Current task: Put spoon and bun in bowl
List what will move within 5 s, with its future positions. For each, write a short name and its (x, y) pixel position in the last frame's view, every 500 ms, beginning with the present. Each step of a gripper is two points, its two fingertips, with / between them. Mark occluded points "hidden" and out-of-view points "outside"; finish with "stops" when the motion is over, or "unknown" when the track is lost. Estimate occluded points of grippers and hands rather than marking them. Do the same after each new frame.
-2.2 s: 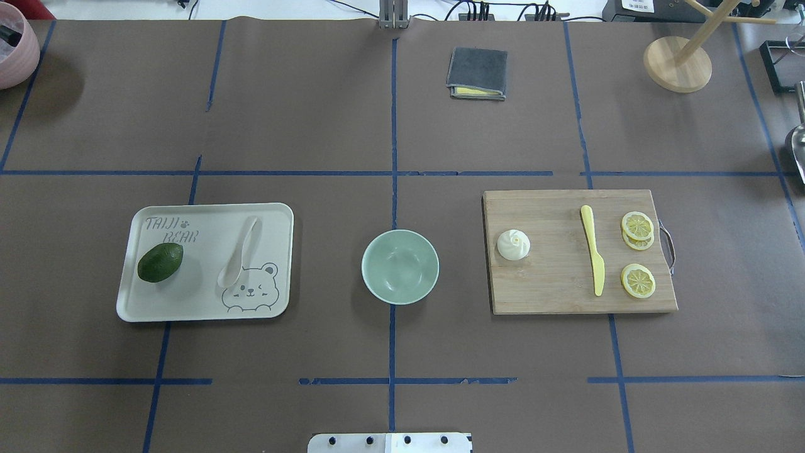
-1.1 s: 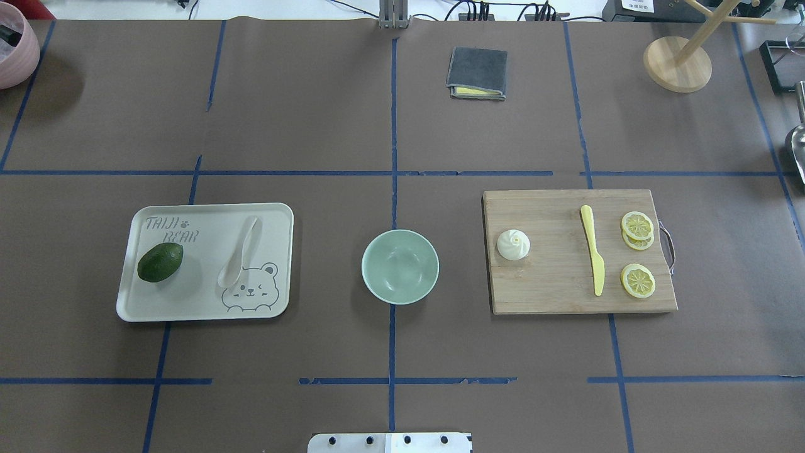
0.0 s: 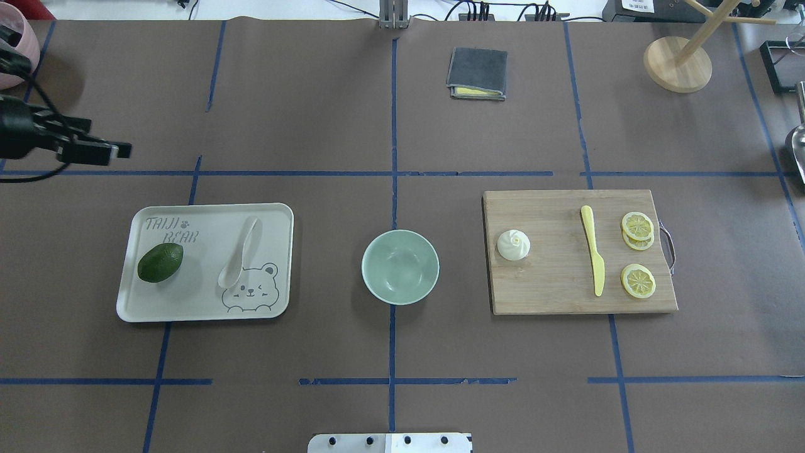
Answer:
white soup spoon: (238, 255) (238, 255) (238, 255) (238, 255) (238, 255) (240, 255) (254, 251) (340, 260) (387, 264) (391, 259) (394, 255)
robot's left gripper: (89, 126)/(127, 149) (203, 195)/(248, 205) (216, 217)/(257, 224) (223, 228)/(260, 234) (229, 236)/(263, 241) (247, 239)/(252, 240) (270, 231)/(274, 232) (351, 233)/(354, 232) (378, 249)/(385, 245) (358, 252)/(394, 240) (271, 197)/(322, 207)

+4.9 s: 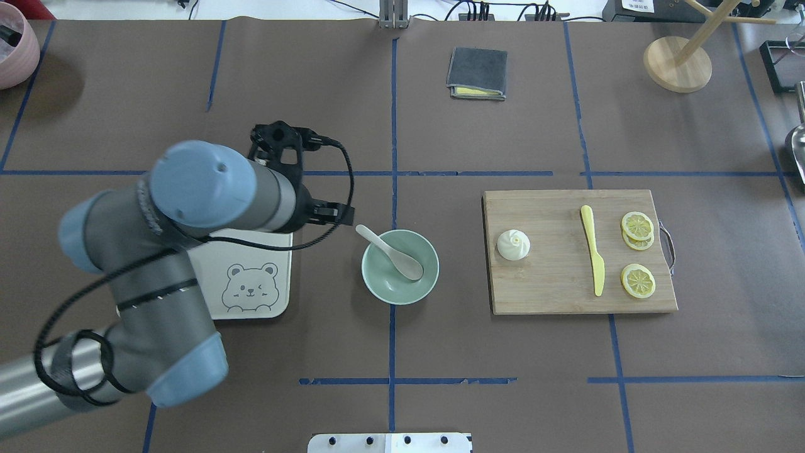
white steamed bun: (513, 244) (513, 244) (513, 244) (513, 244) (513, 244) (513, 244) (513, 244) (471, 242) (412, 241) (386, 271) (401, 281)
robot's left gripper: (288, 209)/(338, 215) (109, 114)/(153, 145) outside outside outside stops
robot's right gripper: outside (795, 146)/outside (732, 134)/(770, 121) (629, 153)/(671, 141) (538, 192)/(582, 175) (499, 238)/(542, 220) (500, 254)/(536, 237) (497, 247)/(507, 243) (407, 247)/(415, 245) (375, 267)/(396, 263) (395, 238)/(446, 227)

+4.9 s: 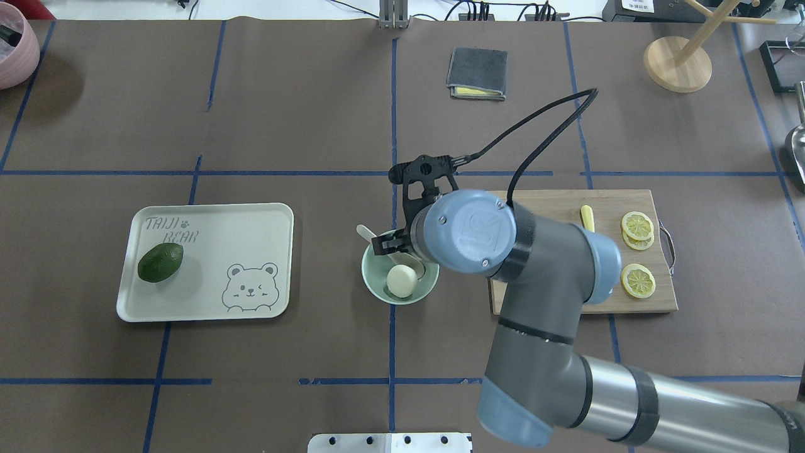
robot's right gripper: (388, 246)/(439, 235) (477, 179)/(524, 162) (624, 134)/(666, 110) (781, 158)/outside outside outside outside outside stops

